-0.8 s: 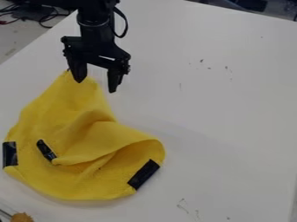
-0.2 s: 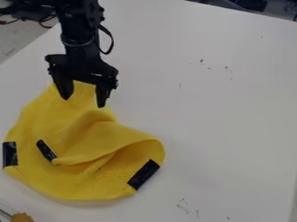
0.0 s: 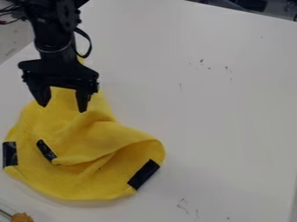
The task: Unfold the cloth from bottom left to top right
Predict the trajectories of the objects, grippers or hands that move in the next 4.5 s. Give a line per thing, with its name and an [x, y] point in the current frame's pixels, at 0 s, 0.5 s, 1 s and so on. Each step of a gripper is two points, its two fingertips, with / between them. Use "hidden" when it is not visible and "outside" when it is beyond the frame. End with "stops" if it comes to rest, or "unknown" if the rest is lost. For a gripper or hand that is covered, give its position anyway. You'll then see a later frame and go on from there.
yellow cloth with black tape: [83, 138] [83, 138] [83, 138] [83, 138] [83, 138] [80, 140] [81, 140] [88, 137] [96, 132] [105, 131]
black robot gripper: [44, 107]/[82, 112] [30, 123]/[69, 126] [23, 145]/[63, 148] [28, 149]/[61, 151] [36, 151]/[54, 152] [44, 136]/[52, 137] [80, 99]/[86, 100] [123, 83]/[128, 84] [152, 72]/[157, 74] [167, 69]/[177, 72]

